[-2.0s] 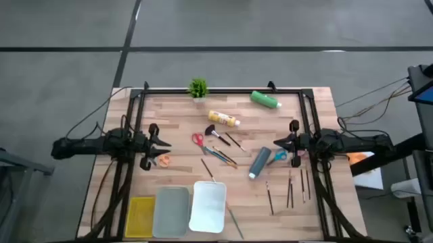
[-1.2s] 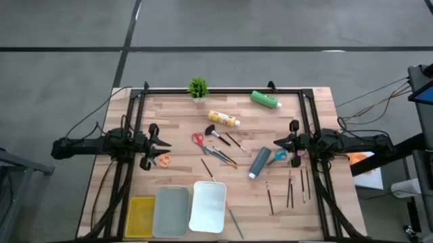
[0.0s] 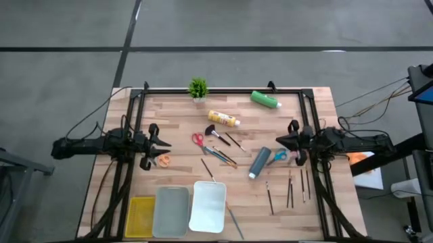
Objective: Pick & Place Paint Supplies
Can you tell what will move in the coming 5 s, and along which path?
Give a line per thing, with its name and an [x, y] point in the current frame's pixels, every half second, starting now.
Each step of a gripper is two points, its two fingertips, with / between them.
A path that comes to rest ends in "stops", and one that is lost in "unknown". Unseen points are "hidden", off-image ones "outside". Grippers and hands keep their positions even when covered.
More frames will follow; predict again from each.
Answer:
robot's right gripper: [276, 139]/[276, 139] [294, 134]/[294, 134] [268, 143]/[268, 143] [272, 165]/[272, 165] [270, 165]/[270, 165] [268, 167]/[267, 166] [266, 169]/[257, 161] [265, 170]/[255, 163] [264, 170]/[254, 162] stops

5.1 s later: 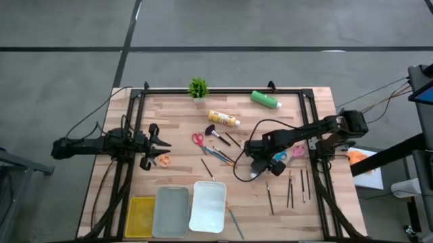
dark blue paint bottle: [260, 162] [252, 155] [238, 168] [220, 184] [201, 197] [187, 208] [182, 215] [180, 215] [178, 215] [179, 214] [181, 213]
robot's right gripper: [261, 168]/[255, 163] [252, 163]/[246, 157] [239, 176]/[233, 170] [222, 192]/[218, 187] [201, 204]/[196, 200] [187, 215]/[181, 211] [184, 220]/[177, 217] [185, 220]/[176, 216] [186, 219]/[177, 215] [188, 215]/[178, 211] [192, 212]/[182, 207]

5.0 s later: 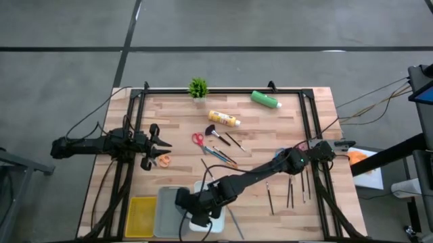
robot's right gripper: [192, 212]/[182, 207] [194, 213]/[180, 207] [193, 213]/[179, 207] [190, 208]/[179, 194] [201, 180]/[197, 163] [207, 143]/[208, 128] [216, 118]/[219, 104] [217, 116]/[222, 103] [222, 118]/[226, 107] [223, 122]/[228, 111] [222, 124]/[226, 113]

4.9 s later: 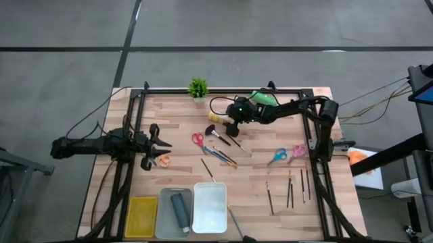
yellow paint bottle: [223, 119] [223, 119] [222, 115] [217, 134] [205, 160] [188, 186] [175, 206] [173, 212] stops
robot's right gripper: [222, 124]/[226, 113] [221, 122]/[224, 115] [221, 120]/[223, 114] [217, 133]/[215, 125] [209, 163]/[204, 155] [189, 188]/[183, 182] [182, 204]/[175, 200] [181, 209]/[174, 204] [182, 211]/[171, 203] [178, 202]/[167, 192] [183, 184]/[176, 170]

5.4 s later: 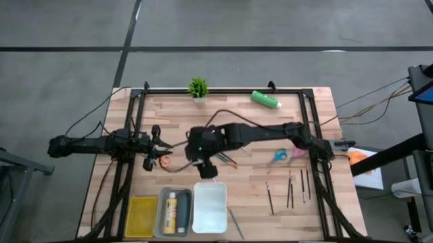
green paint bottle: [265, 100] [265, 100] [265, 100] [265, 100] [265, 100] [265, 100] [265, 100] [265, 100] [265, 100] [265, 100] [252, 97]
robot's right gripper: [194, 164]/[191, 150] [196, 140]/[194, 126] [174, 128]/[173, 115] [188, 123]/[189, 112] [233, 113]/[239, 103] [258, 101]/[265, 92] [259, 98]/[265, 90] [258, 102]/[264, 94] [260, 104]/[264, 98] [260, 103]/[263, 98] [250, 102]/[252, 97]

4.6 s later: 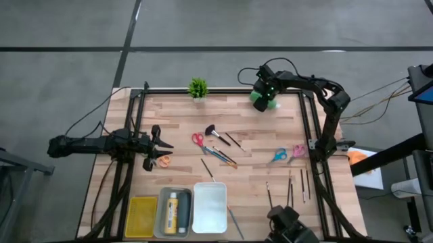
green paint bottle: [265, 101] [249, 96] [232, 108] [214, 139] [192, 171] [178, 195] [174, 210] stops
robot's right gripper: [258, 104]/[262, 100] [246, 101]/[247, 95] [228, 109]/[227, 100] [213, 148]/[209, 140] [189, 176]/[184, 169] [178, 198]/[172, 192] [175, 214]/[168, 209] [179, 215]/[172, 210] [181, 216]/[170, 207] [180, 214]/[168, 205] [174, 208]/[165, 195]

